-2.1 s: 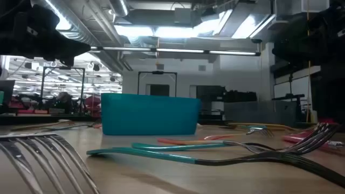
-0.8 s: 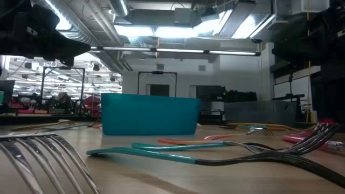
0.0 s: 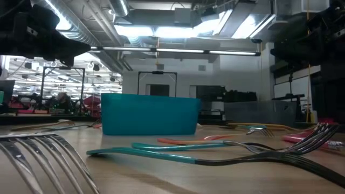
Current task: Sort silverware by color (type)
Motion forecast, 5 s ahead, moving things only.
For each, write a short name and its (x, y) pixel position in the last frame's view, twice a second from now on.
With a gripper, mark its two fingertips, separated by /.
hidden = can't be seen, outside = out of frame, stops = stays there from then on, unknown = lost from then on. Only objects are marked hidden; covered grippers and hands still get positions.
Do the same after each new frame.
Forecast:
robot's right gripper: (277, 50)/(272, 53) (277, 44)/(272, 48) (284, 6)/(278, 13) (268, 15)/(266, 21) (252, 38)/(252, 42) (256, 78)/(256, 81) (266, 109)/(266, 110) (269, 117)/(269, 118) (271, 125)/(271, 124) (275, 135)/(275, 133) (276, 134)/(275, 134)

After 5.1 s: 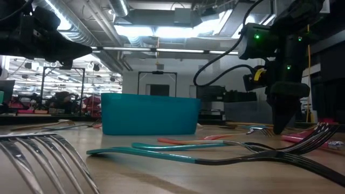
gold fork: (263, 126) (261, 121) (258, 109) (252, 87) (246, 65) (250, 87) (257, 109) (262, 119) stops
robot's right gripper: (276, 134)/(275, 134) (276, 134)/(276, 134) (265, 111)/(265, 111) (262, 81)/(262, 81) (259, 70)/(259, 70) (257, 95)/(257, 95) (263, 115)/(263, 115) (263, 118)/(264, 118) stops

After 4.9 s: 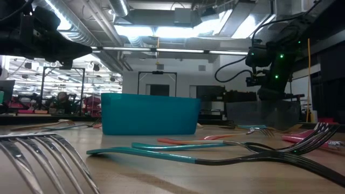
robot's right gripper: (262, 119)/(264, 117) (263, 119)/(264, 117) (257, 93)/(259, 92) (238, 73)/(242, 75) (247, 64)/(251, 67) (271, 89)/(277, 90) (273, 111)/(279, 111) (269, 119)/(276, 119) (264, 117)/(270, 117) (267, 125)/(273, 124) (265, 133)/(271, 131)

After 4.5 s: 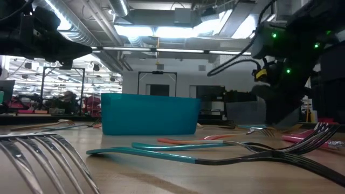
gold fork: (270, 129) (270, 129) (270, 129) (267, 126) (264, 123) (259, 115) (249, 88) (252, 89) (254, 91) (258, 96) (263, 105)
robot's right gripper: (267, 125)/(273, 124) (265, 133)/(271, 131) (266, 134)/(271, 132) (268, 133)/(269, 133) (267, 132)/(267, 131) (266, 114)/(266, 114) (262, 83)/(262, 83) (270, 61)/(270, 61) (263, 71)/(263, 71) (270, 100)/(270, 100) (269, 110)/(269, 110)

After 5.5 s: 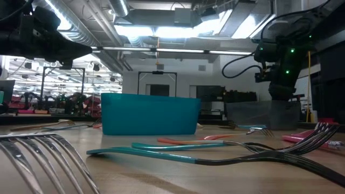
robot's right gripper: (272, 114)/(272, 114) (270, 114)/(270, 113) (262, 105)/(263, 104) (250, 84)/(250, 85) (246, 76)/(245, 78) (260, 71)/(256, 73) (287, 82)/(282, 82) (299, 92)/(292, 91) (304, 102)/(295, 101) (305, 105)/(296, 105) (308, 113)/(298, 113)

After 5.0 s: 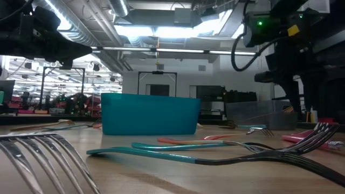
pink utensil: (307, 134) (307, 134) (308, 134) (308, 135) (308, 135) (308, 135) (307, 135) (303, 133) (289, 124) (274, 109) (259, 64)
robot's right gripper: (308, 113)/(298, 113) (316, 124)/(306, 124) (316, 130)/(306, 129) (318, 130)/(308, 129) (318, 130)/(308, 129) (323, 137)/(312, 136) (319, 139)/(309, 138) (314, 138)/(313, 138) (310, 134)/(310, 134) (283, 113)/(283, 113) (275, 71)/(275, 71)

